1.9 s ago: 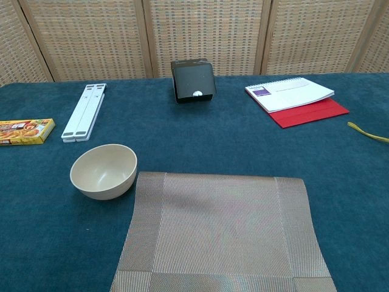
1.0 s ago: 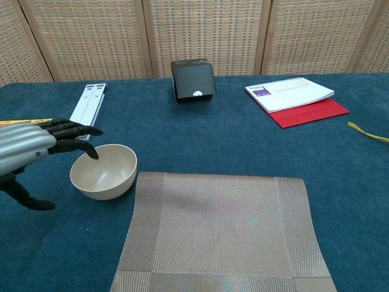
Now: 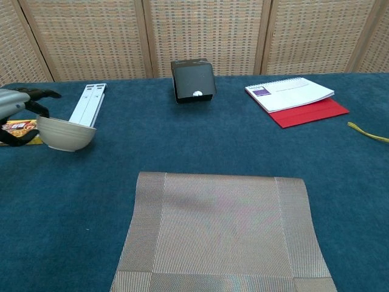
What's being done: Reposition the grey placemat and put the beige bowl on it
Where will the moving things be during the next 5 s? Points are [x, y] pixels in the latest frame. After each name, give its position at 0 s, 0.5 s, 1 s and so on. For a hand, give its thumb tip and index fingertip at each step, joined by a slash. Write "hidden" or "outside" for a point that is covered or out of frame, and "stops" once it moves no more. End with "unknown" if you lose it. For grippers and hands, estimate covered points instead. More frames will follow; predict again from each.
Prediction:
beige bowl: [66, 133] [27, 131] [26, 138] stops
grey woven placemat: [222, 238] [222, 238] [222, 238] [222, 238] [222, 238] [222, 238] [222, 238] [224, 238] [226, 237] [228, 236] [235, 232]
left robot hand: [38, 131]/[47, 119] [0, 139]/[7, 127] [0, 132]/[1, 90] [26, 200]/[76, 145] [55, 272]/[107, 238] [82, 291]/[132, 281] [112, 291]/[151, 282] [122, 291]/[155, 287] [128, 291]/[146, 291] [131, 291]/[137, 291] [150, 269]/[153, 271]

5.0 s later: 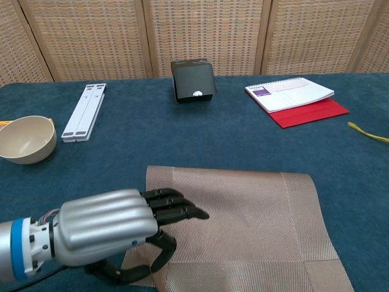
grey woven placemat: [235, 232] [226, 221] [233, 191] [228, 205] [227, 208] [227, 208] [227, 208] [227, 208] [227, 208] [227, 207] [230, 209]
left robot hand: [150, 269]/[153, 271] [182, 134]/[184, 131] [176, 83]/[177, 80] [167, 67]/[170, 16] [88, 47]/[97, 1] outside outside outside outside outside outside
right robot hand: outside outside outside outside outside [388, 280]/[308, 215] [365, 287]/[285, 245] [342, 291]/[266, 270] [329, 291]/[258, 270] [312, 283]/[251, 261] [305, 271]/[280, 266]

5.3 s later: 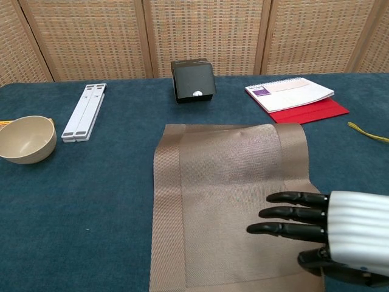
grey woven placemat: [236, 214] [300, 200] [304, 165] [302, 171] [302, 171] [302, 171] [302, 171] [302, 171] [305, 168] [306, 167] [308, 166]
left robot hand: outside outside outside outside [64, 160]/[109, 86] [131, 188]/[183, 127] [168, 202]/[219, 156] [188, 206]/[237, 165] [200, 194]/[239, 161] [201, 191]/[233, 165] [207, 183]/[231, 168]
right robot hand: [316, 269]/[318, 274] [388, 198]/[388, 198] [374, 103]/[359, 97] [388, 79]/[374, 35] outside outside outside outside outside outside outside

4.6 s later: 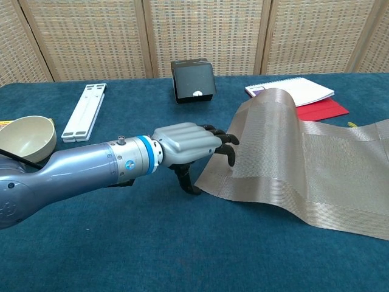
grey woven placemat: [306, 167] [309, 165] [309, 165] [309, 166] [308, 167] [294, 178] [266, 200] [249, 214] [234, 223] [214, 227] [208, 228]
left robot hand: [201, 192]/[232, 166] [208, 181]/[231, 168] [207, 181]/[224, 173] [210, 177]/[220, 173] [211, 174]/[214, 174] [188, 187]/[191, 187] [147, 223]/[151, 224] [124, 251]/[128, 253] [95, 249]/[101, 251] [62, 257]/[69, 258] [41, 276]/[95, 242]

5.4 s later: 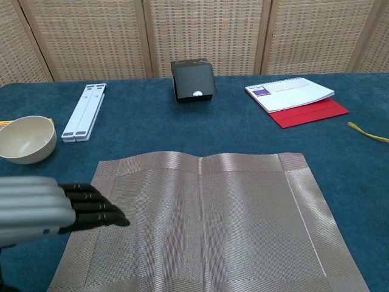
beige bowl: [26, 140] [26, 140] [26, 140] [26, 140] [34, 128] [46, 114] [139, 134] [172, 208] [171, 220] stops
left robot hand: [27, 291]/[129, 224] [19, 156]/[67, 89] [1, 162]/[31, 121] [16, 169]/[32, 143] [26, 155]/[34, 139] [35, 136]/[35, 128] [115, 158]/[116, 150] [141, 228]/[143, 223] [140, 240]/[143, 235] [118, 232]/[175, 175] outside

